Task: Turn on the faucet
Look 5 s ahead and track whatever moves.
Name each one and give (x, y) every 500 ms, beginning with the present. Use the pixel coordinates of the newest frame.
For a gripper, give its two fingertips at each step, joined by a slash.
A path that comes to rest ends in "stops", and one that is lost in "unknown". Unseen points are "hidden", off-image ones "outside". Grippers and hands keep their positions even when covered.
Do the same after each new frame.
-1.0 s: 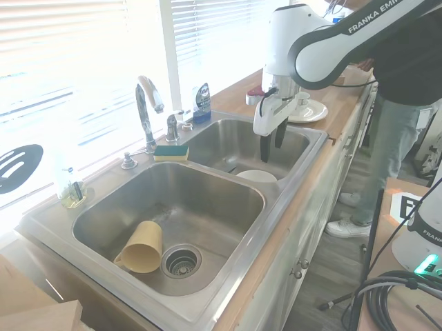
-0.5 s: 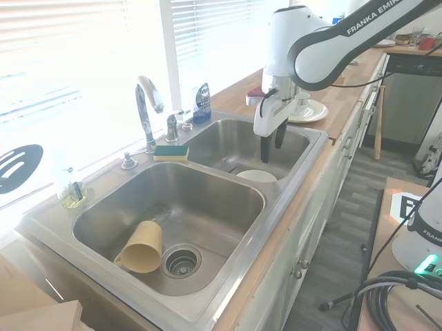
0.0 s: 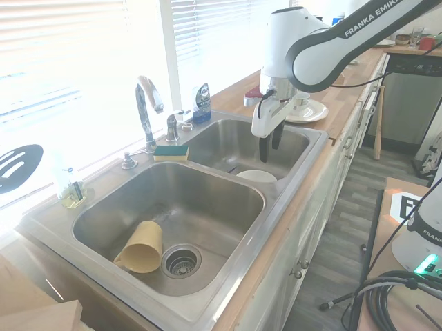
gripper: (276, 149)/(265, 162) (272, 150)/(266, 158) (270, 152)/(267, 156) (256, 151)/(256, 151) (222, 142)/(222, 142) (195, 136)/(195, 136) (180, 132)/(180, 132) (169, 118)/(169, 118) (171, 113)/(171, 113) (191, 136)/(191, 136) (196, 141)/(196, 141)

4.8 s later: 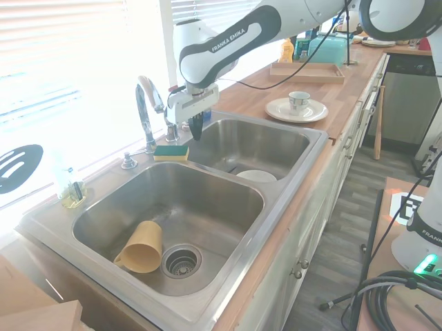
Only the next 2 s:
gripper: (196, 139)/(196, 139) (208, 142)/(208, 142) (240, 147)/(240, 147) (254, 144)/(254, 144) (256, 143)/(256, 143)

